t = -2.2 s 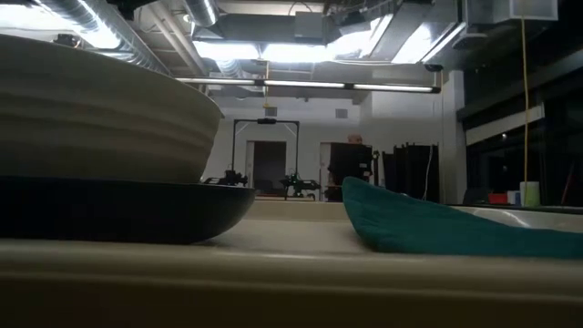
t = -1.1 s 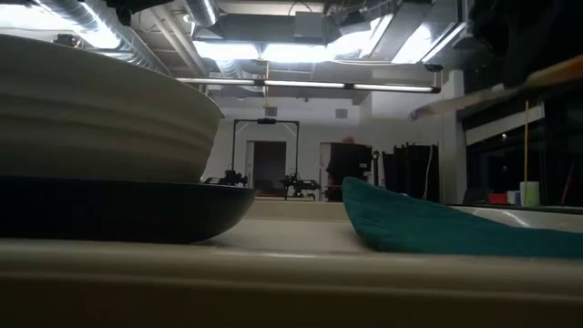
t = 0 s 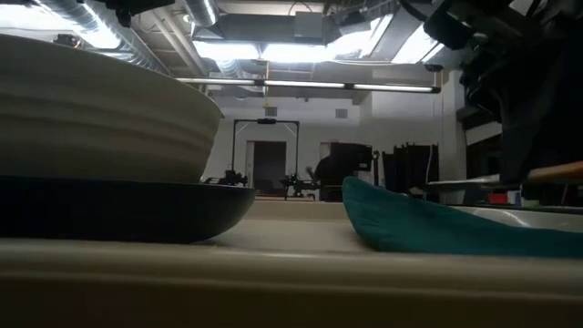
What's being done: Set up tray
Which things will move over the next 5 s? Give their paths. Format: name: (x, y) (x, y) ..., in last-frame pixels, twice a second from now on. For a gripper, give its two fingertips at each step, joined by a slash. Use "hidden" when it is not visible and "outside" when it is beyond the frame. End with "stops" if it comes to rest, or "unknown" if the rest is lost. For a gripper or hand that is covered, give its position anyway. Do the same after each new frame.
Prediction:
knife with wooden handle: (523, 179) (536, 194) (549, 199) (533, 196) (537, 195) (536, 195) (536, 195) (523, 238) stops
robot's right gripper: (511, 188)/(524, 195) (514, 202)/(527, 209) (557, 211)/(572, 219) (535, 208)/(548, 215) (541, 207)/(555, 214) (541, 207)/(555, 215) (539, 206)/(557, 215) (530, 200)/(563, 218) (354, 64)/(365, 85) outside outside

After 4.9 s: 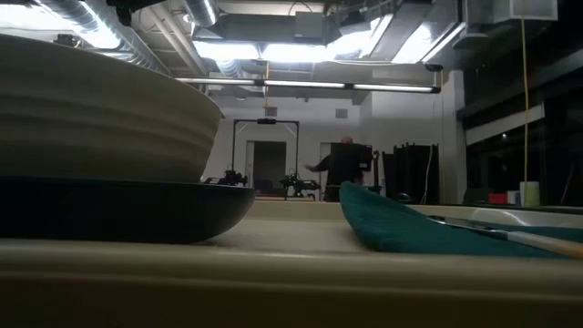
robot's right gripper: outside outside (358, 50)/(362, 54) (350, 103)/(361, 109) (344, 145)/(351, 148) (336, 166)/(342, 169) (335, 164)/(345, 170) (347, 190)/(358, 193) (334, 199)/(346, 201) (340, 216)/(351, 216) (342, 222)/(351, 221)

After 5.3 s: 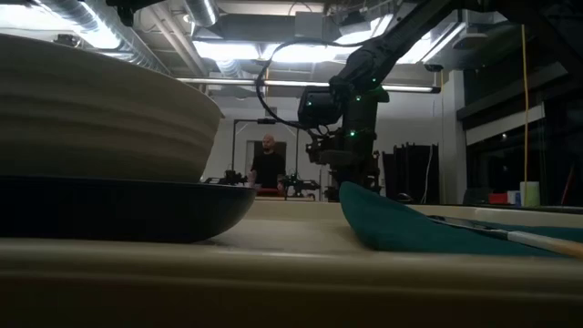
fork with orange handle: hidden hidden (311, 163) (283, 81) (269, 30) hidden hidden hidden hidden hidden (349, 13)
robot's right gripper: (345, 222)/(349, 222) (344, 219)/(344, 219) (304, 173)/(305, 173) (279, 86)/(280, 87) (268, 6)/(268, 8) outside outside outside outside outside outside

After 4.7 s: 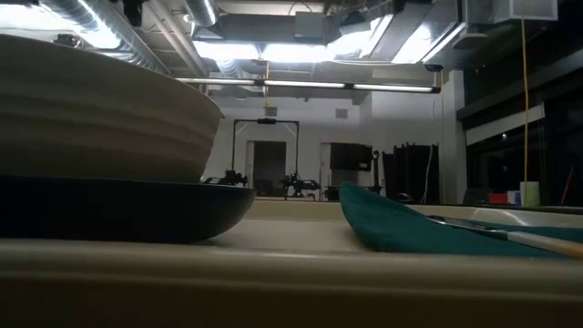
fork with orange handle: hidden (349, 13) (337, 19) (336, 14) (338, 11) (341, 3) hidden hidden hidden hidden hidden
robot's left gripper: outside outside outside (236, 3)/(234, 1) outside outside outside outside outside outside outside
robot's right gripper: outside outside (319, 6)/(319, 8) (310, 4)/(310, 7) outside outside outside outside outside stops

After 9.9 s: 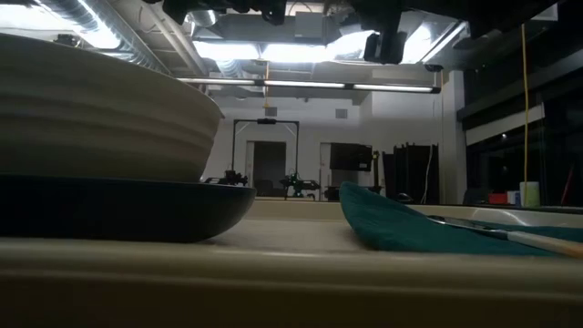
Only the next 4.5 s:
fork with orange handle: hidden hidden hidden hidden hidden (361, 10) (379, 55) (414, 100) (460, 144) (487, 195)
robot's left gripper: outside outside outside outside outside (316, 9)/(316, 9) (361, 44)/(361, 44) (366, 109)/(366, 109) (385, 137)/(385, 137) (395, 148)/(396, 148)

